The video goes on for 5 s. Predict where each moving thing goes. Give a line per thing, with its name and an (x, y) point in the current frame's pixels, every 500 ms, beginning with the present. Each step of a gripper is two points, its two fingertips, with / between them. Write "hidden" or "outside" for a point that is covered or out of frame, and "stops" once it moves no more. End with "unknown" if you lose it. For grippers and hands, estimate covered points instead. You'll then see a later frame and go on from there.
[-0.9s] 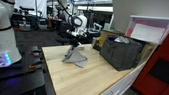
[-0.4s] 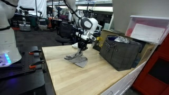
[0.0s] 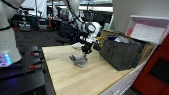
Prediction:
gripper: (84, 57)/(83, 56) (87, 59)/(84, 58) (95, 54)/(89, 53) (90, 56)/(86, 53) (80, 63)/(80, 60) (73, 65)/(76, 62) (74, 62)/(78, 59) (75, 52)/(79, 49) (75, 42)/(76, 39) (73, 36)/(72, 33) (71, 33)/(68, 30)

